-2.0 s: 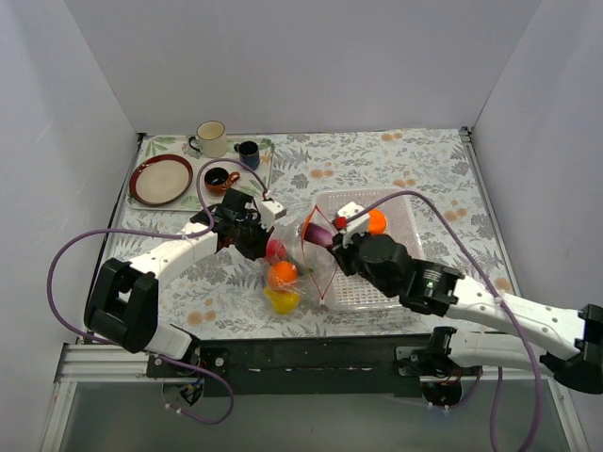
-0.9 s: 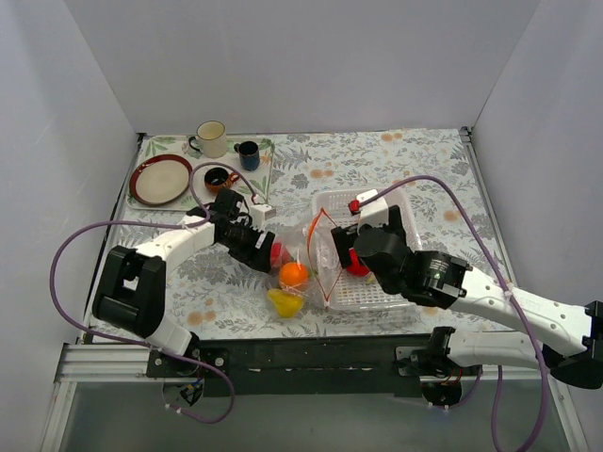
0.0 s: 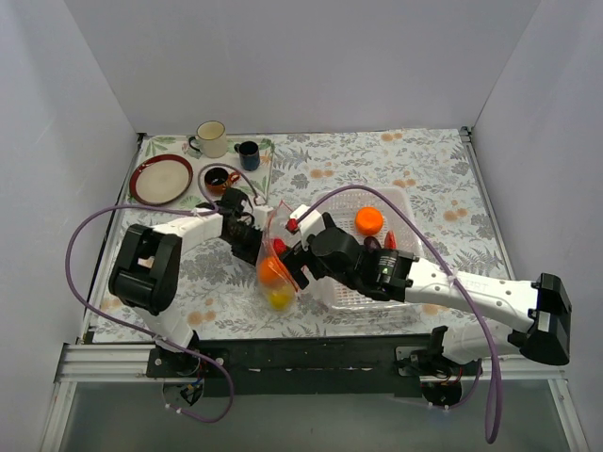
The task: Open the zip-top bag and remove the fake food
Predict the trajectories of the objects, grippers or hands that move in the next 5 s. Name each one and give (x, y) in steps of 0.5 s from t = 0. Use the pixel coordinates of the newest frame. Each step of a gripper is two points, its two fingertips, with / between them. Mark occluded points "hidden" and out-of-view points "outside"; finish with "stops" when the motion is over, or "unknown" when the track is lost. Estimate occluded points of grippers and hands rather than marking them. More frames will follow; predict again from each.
clear zip-top bag with orange zipper: (280, 257) (243, 209) (241, 244) (240, 246) (243, 239) (253, 231) (256, 231) (255, 229) (250, 237) (239, 248) (237, 251)
purple eggplant: (375, 258) (376, 261) (378, 265) (378, 266) (378, 266) (378, 266) (378, 266) (379, 266) (381, 266) (384, 267) (385, 267)
orange fruit: (271, 271) (247, 220) (242, 238) (244, 242) (255, 238) (265, 232) (263, 231) (264, 230) (259, 241) (247, 250) (244, 253)
yellow pear: (279, 296) (234, 250) (241, 278) (239, 283) (239, 275) (244, 266) (244, 265) (248, 256) (235, 261) (218, 264) (214, 263)
pinkish-red apple: (278, 248) (220, 209) (215, 257) (208, 259) (210, 244) (225, 228) (228, 226) (233, 219) (237, 219) (239, 222) (243, 223)
green chili pepper: hidden (232, 206) (227, 236) (228, 241) (239, 235) (256, 222) (252, 226) hidden hidden hidden hidden
dark purple-brown fake food piece: hidden (228, 226) (225, 255) (224, 258) (232, 248) (244, 238) (246, 238) (243, 232) (235, 237) (227, 241) hidden
dark red plum: hidden (338, 245) (338, 245) (338, 245) hidden hidden hidden hidden (344, 244) (350, 244) (351, 244)
robot's left gripper: (261, 265)/(262, 266) (214, 222)/(215, 222) (210, 271)/(211, 272) (206, 276)/(207, 277) (220, 241)/(222, 243) (211, 231)/(233, 245) (204, 267)/(230, 276) (221, 252)/(236, 256) (220, 256)/(221, 257) (195, 255)/(196, 256) (203, 257)/(203, 259)
robot's right gripper: (289, 265)/(315, 240) (284, 277)/(307, 251) (294, 228)/(322, 209) (258, 213)/(281, 196) (262, 287)/(280, 262) (270, 241)/(293, 219) (269, 236)/(291, 217) (273, 258)/(295, 240) (274, 274)/(295, 253) (279, 259)/(300, 237) (269, 258)/(281, 244)

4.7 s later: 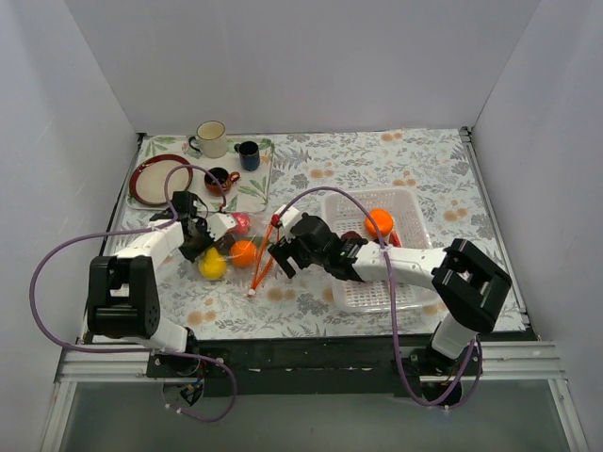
clear zip-top bag with orange zipper: (236, 251) (238, 251) (240, 251) (241, 250) (242, 250) (243, 250) (242, 249) (240, 248) (241, 248) (247, 250) (249, 251)
orange fruit: (243, 253) (244, 253) (244, 252) (246, 250) (248, 249) (249, 249) (248, 248) (248, 249) (252, 255) (285, 235) (315, 209)
yellow pear: (212, 265) (215, 262) (217, 260) (219, 258) stops
pinkish-red apple: (239, 223) (244, 223) (249, 222) (253, 223) (254, 224) (257, 225) (257, 226) hidden hidden (266, 231) (266, 231)
dark purple-brown fake food piece: (224, 242) hidden hidden hidden hidden hidden hidden hidden hidden (237, 234) (237, 234)
robot's right gripper: (279, 262)/(299, 241) (271, 260)/(280, 248) (260, 265)/(275, 244) (249, 263)/(266, 238) (262, 263)/(270, 251) (270, 267)/(282, 251) (257, 265)/(272, 244) (236, 261)/(251, 235) (241, 269)/(254, 246) (259, 254)/(273, 232) (344, 217)/(375, 209)

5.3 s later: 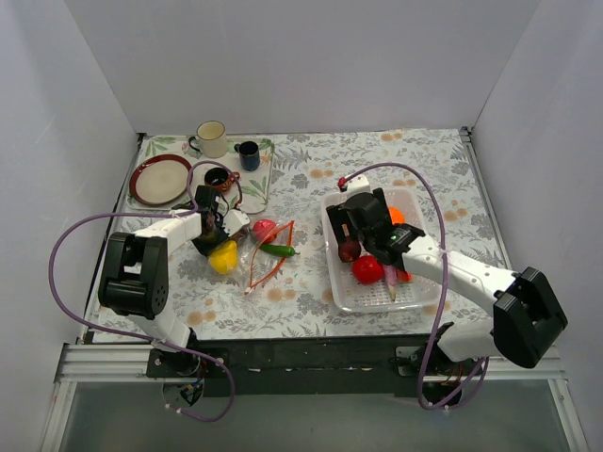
yellow pear: (222, 257) (222, 257) (222, 257) (224, 257) (225, 256) (225, 256) (225, 256) (233, 255) (238, 257) (241, 258) (248, 257)
pinkish-red apple: (266, 231) (264, 231) (262, 231) (257, 240) (251, 251) (250, 251) (250, 250) (256, 248) (266, 251) (273, 254) hidden
green chili pepper: (278, 250) (277, 250) hidden hidden (309, 228) (352, 260) (369, 242) (369, 241) (369, 241) (368, 245) (363, 255)
red tomato: (367, 269) hidden (368, 268) (367, 268) (366, 268) (368, 269) (375, 283) stops
robot's left gripper: (207, 252)/(208, 253) (207, 252)/(208, 253) (207, 251)/(208, 253) (207, 251)/(208, 253) (207, 251)/(208, 253) (207, 252)/(208, 253) (207, 251)/(208, 253) (214, 252)/(215, 253) (226, 257)/(227, 258) stops
robot's right gripper: (340, 225)/(370, 214) (290, 249)/(301, 235) (267, 251)/(280, 232) (280, 256)/(286, 248) (313, 246)/(321, 239) (342, 252)/(373, 238) (289, 251)/(299, 240) (261, 265)/(276, 242) (247, 264)/(261, 240) (268, 267)/(278, 251) (324, 240)/(352, 227)

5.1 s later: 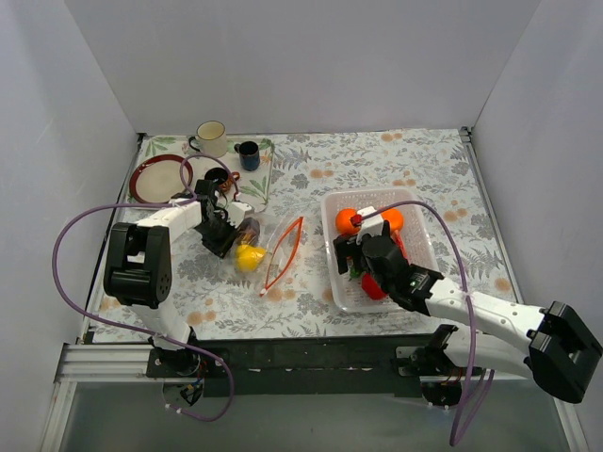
clear zip-top bag with orange zipper: (260, 250) (260, 250) (256, 250) (255, 253) (253, 256) (249, 259) stops
robot's left gripper: (228, 258)/(229, 259) (229, 257)/(230, 258) (226, 253)/(230, 256) (218, 237)/(238, 251) (226, 252)/(247, 265) (217, 250)/(239, 266) (224, 230)/(244, 245) (207, 234)/(232, 248) (207, 227)/(233, 240) (208, 241)/(233, 255) (208, 241)/(232, 257)
robot's right gripper: (336, 250)/(366, 238) (297, 260)/(321, 238) (269, 263)/(287, 238) (267, 270)/(284, 245) (267, 278)/(283, 254) (262, 280)/(278, 255) (263, 279)/(278, 254) (262, 280)/(278, 255) (261, 283)/(276, 258) (266, 275)/(279, 249) (275, 255)/(289, 229)

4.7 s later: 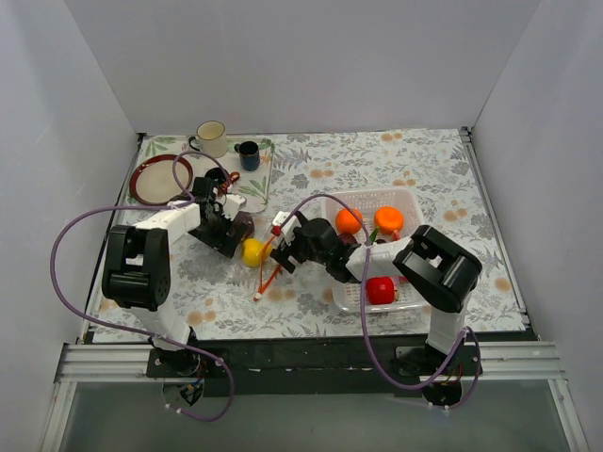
clear zip-top bag with orange zipper: (248, 256) (248, 256) (249, 258) (255, 260) (266, 254) stops
orange fruit: (349, 220) (349, 220) (349, 220) (349, 220) (349, 220) (349, 220) (330, 222) hidden hidden (353, 216) (353, 216)
orange fruit: (388, 219) (388, 219) (388, 219) (388, 219) (388, 219) (387, 218) (365, 218) (372, 216) (379, 215) (384, 215) (384, 215)
yellow pear: (254, 252) (253, 253) (260, 255) (271, 253) (301, 240) (290, 251) (281, 252) (284, 252) (286, 252) (284, 253) (279, 251)
pinkish-red apple: hidden hidden hidden hidden hidden hidden (351, 270) (361, 265) (367, 262) hidden (373, 260)
green chili pepper: (366, 248) (366, 248) (366, 248) (366, 248) (366, 248) (362, 252) (341, 258) (349, 256) (359, 252) (366, 245) (365, 246)
dark purple-brown fake food piece: (242, 226) (241, 227) (248, 232) (252, 235) (274, 238) (273, 235) (270, 234) (268, 234) (268, 235) (266, 235) (258, 232)
red tomato: (381, 290) (381, 290) (381, 290) (381, 290) (381, 290) (380, 290) (364, 291) (373, 287) (381, 284) stops
red watermelon slice: (399, 256) (399, 256) hidden (399, 256) (399, 256) (399, 256) (380, 253) (390, 250) (400, 249) stops
white plastic basket: (380, 250) (380, 250) (380, 250) (380, 250) (380, 250) (380, 250) (359, 250) (369, 247) (378, 245) (383, 244) (383, 244)
robot's left gripper: (208, 241)/(232, 256) (208, 241)/(232, 257) (224, 243)/(247, 259) (224, 249)/(247, 266) (217, 244)/(242, 260) (216, 244)/(241, 260) (216, 245)/(241, 260) (215, 247)/(240, 262) stops
robot's right gripper: (275, 256)/(290, 231) (266, 258)/(279, 231) (259, 270)/(271, 244) (268, 270)/(279, 250) (294, 256)/(311, 238) (304, 258)/(328, 240) (283, 261)/(304, 240) (294, 248)/(318, 229) (323, 236)/(351, 221) (274, 264)/(294, 237) (270, 276)/(287, 250)

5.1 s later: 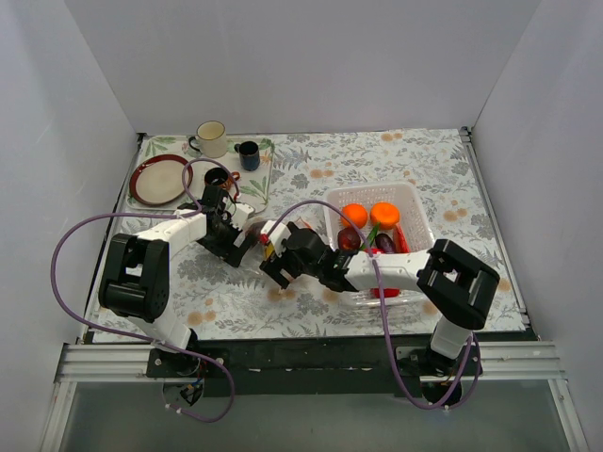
yellow pear: (277, 250) (275, 241) (275, 238) (275, 241) (274, 243) hidden hidden (388, 230) (374, 225) stops
robot's left gripper: (213, 249)/(237, 266) (213, 249)/(237, 266) (213, 249)/(237, 266) (214, 249)/(237, 267) (214, 249)/(237, 268) (214, 250)/(236, 268) (220, 224)/(244, 240) (221, 223)/(246, 237) (214, 216)/(239, 232) (219, 206)/(245, 221) (214, 203)/(241, 218)
robot's right gripper: (271, 271)/(287, 245) (272, 256)/(290, 231) (273, 250)/(288, 226) (272, 243)/(287, 222) (269, 242)/(277, 231) (285, 232)/(290, 225) (360, 198)/(375, 194) (337, 201)/(371, 190) (295, 220)/(309, 209) (287, 227)/(293, 222) (286, 233)/(288, 231)

